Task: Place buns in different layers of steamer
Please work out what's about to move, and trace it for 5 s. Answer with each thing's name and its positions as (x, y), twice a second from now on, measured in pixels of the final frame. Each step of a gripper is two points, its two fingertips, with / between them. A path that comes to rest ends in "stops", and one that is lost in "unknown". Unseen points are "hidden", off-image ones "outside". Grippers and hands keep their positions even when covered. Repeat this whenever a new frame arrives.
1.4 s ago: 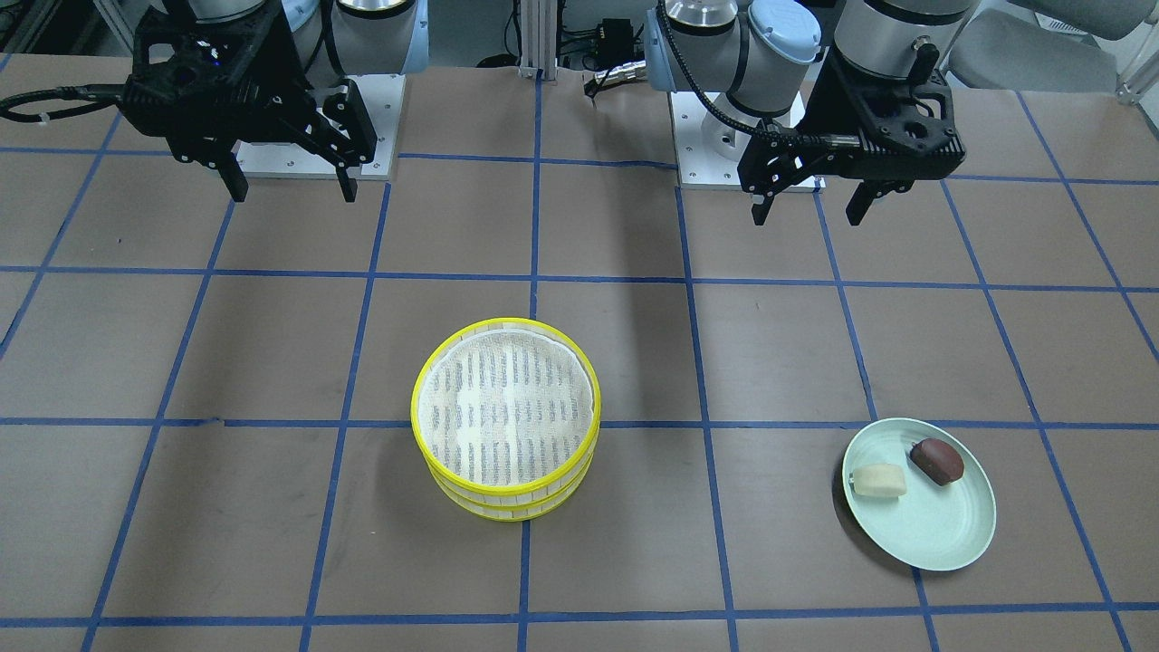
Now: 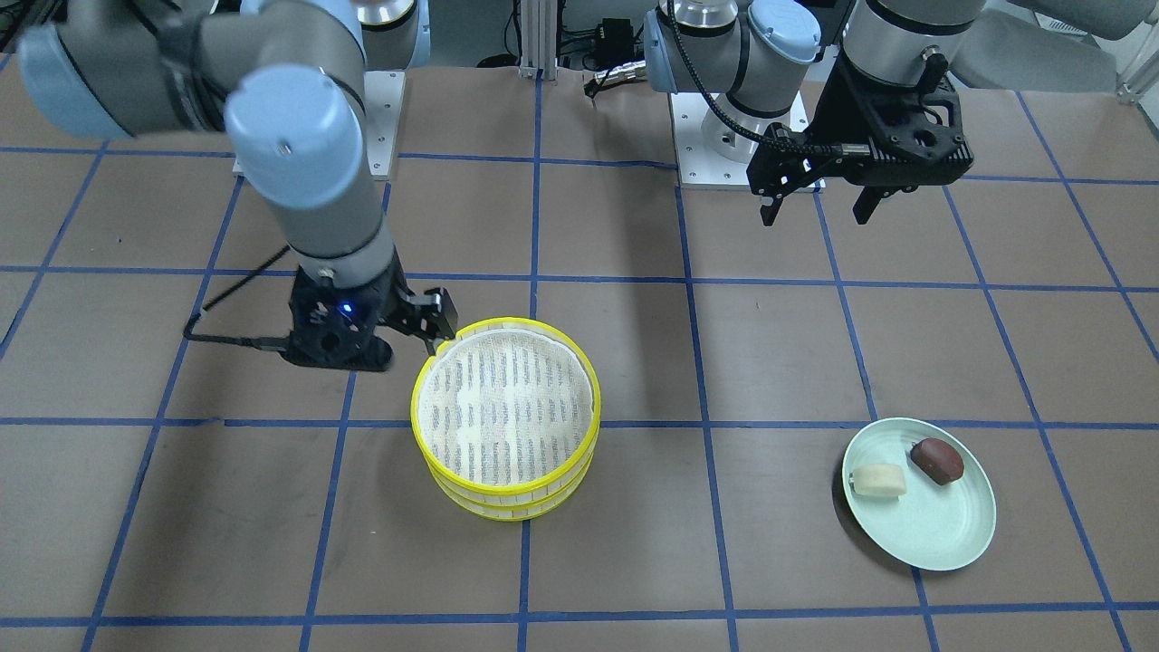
yellow-rimmed steamer layer: (507, 411) (492, 385) (476, 360) (444, 335) (339, 313) (235, 292) (176, 277) (190, 274) (195, 277) (205, 271) (215, 264)
robot's left gripper: (852, 222)/(768, 224) (884, 227)/(800, 228) (969, 287)/(888, 277) (968, 379)/(892, 367) (959, 451)/(887, 440) (947, 490)/(877, 480) (927, 496)/(862, 486) (899, 489)/(870, 483) (894, 485)/(886, 484) (878, 487)/(872, 486) (743, 476)/(738, 475)
robot's right gripper: (425, 336)/(346, 331) (468, 394)/(398, 388) (434, 397)/(421, 396) (332, 314)/(325, 314) (96, 286)/(88, 286) (65, 280)/(57, 280) (76, 276)/(68, 277) (89, 274)/(81, 275) (90, 279)/(83, 279) (97, 271)/(89, 272) (120, 259)/(113, 260)

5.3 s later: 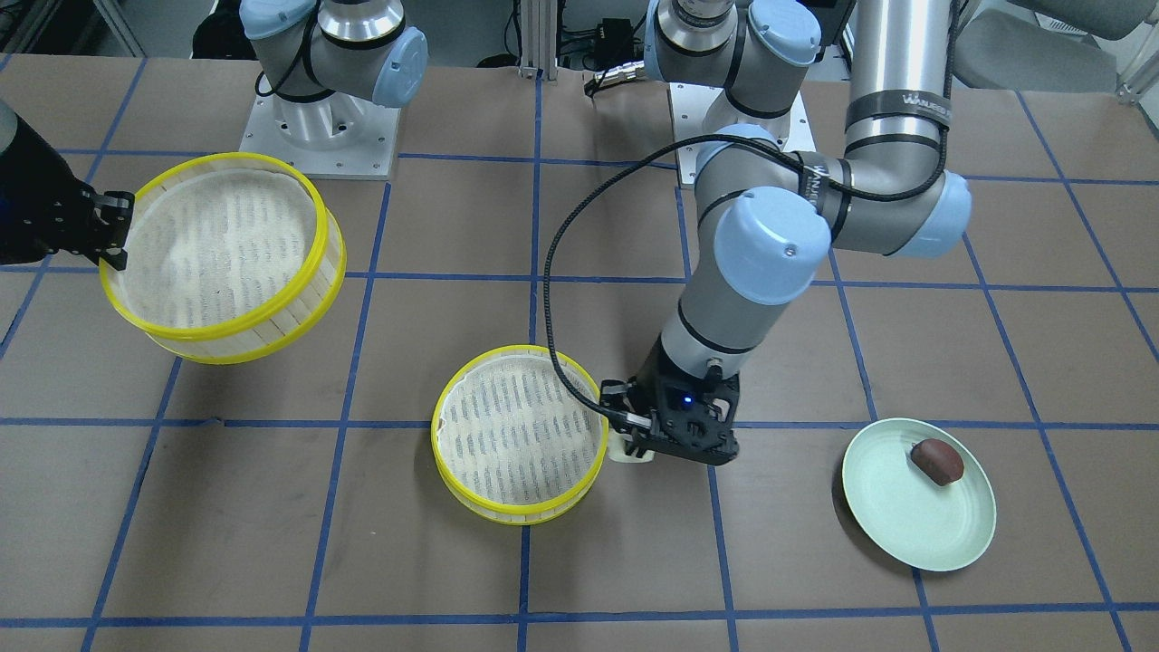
yellow-rimmed steamer layer: (223, 259) (230, 259) (235, 260) (235, 263) (239, 264) (289, 288) (381, 334) (473, 381) (511, 399) (523, 404) (522, 407)
white bun: (630, 447) hidden hidden (520, 465) (519, 457) hidden hidden hidden hidden hidden hidden
robot's left gripper: (638, 450)/(632, 449) (541, 411)/(535, 409) (532, 407)/(518, 402) (601, 424)/(534, 409) (766, 465)/(694, 456) (893, 469)/(822, 464) (952, 469)/(883, 460) (953, 476)/(887, 468) (957, 474)/(892, 466) (963, 473)/(899, 462) (965, 471)/(900, 458)
robot's right gripper: (124, 263)/(117, 264) (138, 262)/(131, 263) (135, 270)/(128, 270) (143, 267)/(136, 268) (144, 269)/(137, 270) (162, 268)/(155, 269) (302, 311)/(296, 310) (404, 363)/(398, 362) (432, 374)/(425, 373) (436, 380)/(430, 379) (438, 390)/(432, 389)

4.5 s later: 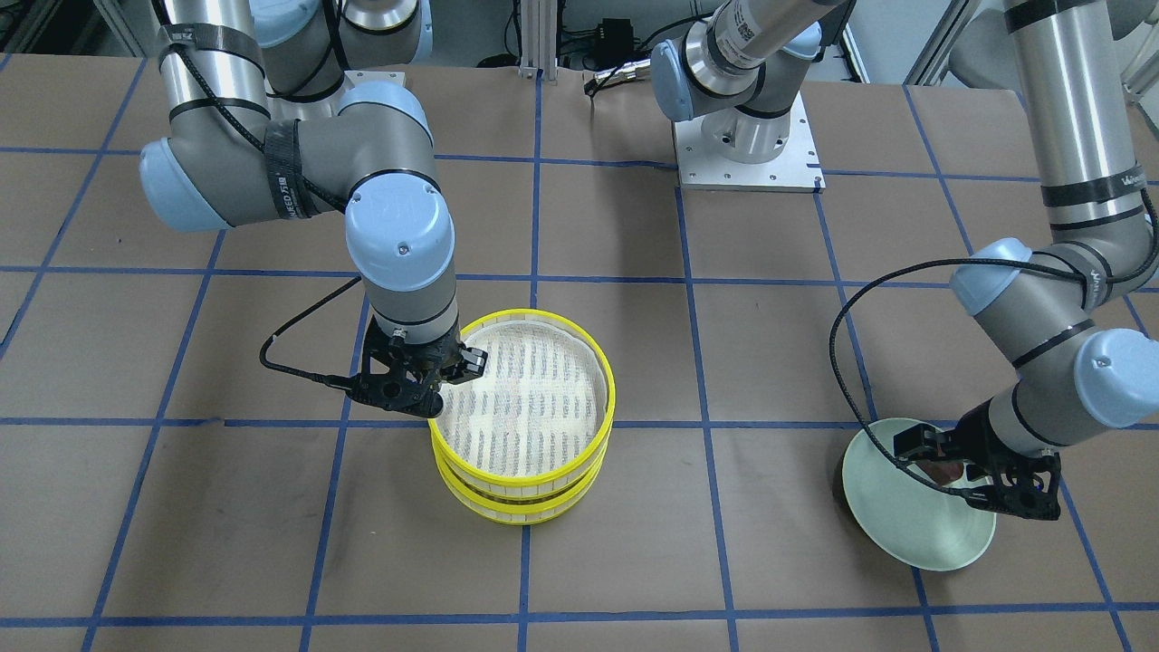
brown bun: (936, 460) hidden hidden hidden hidden (737, 462) (693, 454) (626, 443) (559, 431) stops
robot's left gripper: (963, 473)/(899, 462) (965, 471)/(900, 458) (949, 472)/(901, 461) (939, 472)/(926, 470) (911, 486)/(900, 486) (777, 479)/(770, 480) (638, 437)/(630, 438) (571, 417)/(563, 417) (576, 413)/(540, 413) (630, 413)/(557, 411) (792, 415)/(712, 406)
robot's right gripper: (436, 380)/(430, 379) (438, 390)/(432, 389) (437, 390)/(431, 389) (439, 351)/(386, 341) (382, 222)/(290, 214) (336, 213)/(240, 205) (328, 218)/(230, 216) (330, 217)/(232, 215) (337, 218)/(241, 217) stops

